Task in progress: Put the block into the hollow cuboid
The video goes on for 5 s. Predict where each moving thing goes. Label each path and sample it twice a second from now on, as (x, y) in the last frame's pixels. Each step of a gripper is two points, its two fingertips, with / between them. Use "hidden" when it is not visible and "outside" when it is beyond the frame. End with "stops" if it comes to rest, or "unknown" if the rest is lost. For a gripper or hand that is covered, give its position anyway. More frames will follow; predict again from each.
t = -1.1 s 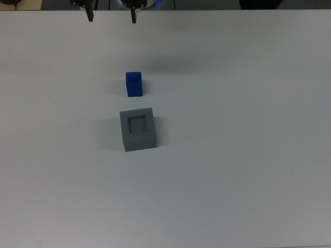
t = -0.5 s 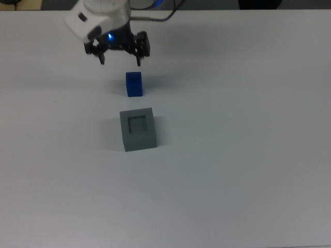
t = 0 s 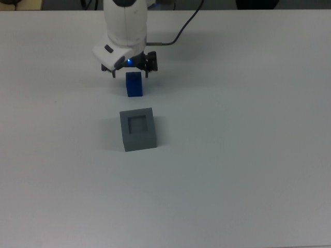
blue block: (134, 84) (134, 84) (131, 76) (124, 80) (129, 110) (136, 120) (138, 117) (136, 117) (136, 117) (139, 118) (140, 119)
gripper: (117, 75)/(146, 75) (120, 81)/(145, 81) (126, 74)/(142, 74) (114, 72)/(133, 72) (121, 107)/(139, 106) (128, 115)/(146, 114) (130, 111)/(148, 109) (127, 111)/(145, 109) (126, 112)/(144, 109) (130, 114)/(148, 111) (130, 115)/(148, 112)

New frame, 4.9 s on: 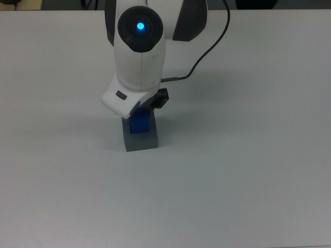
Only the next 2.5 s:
gripper: (130, 115)/(148, 112) (125, 114)/(151, 111) (124, 111)/(149, 109) (125, 107)/(144, 106) (124, 106)/(145, 104) (88, 44)/(128, 45)

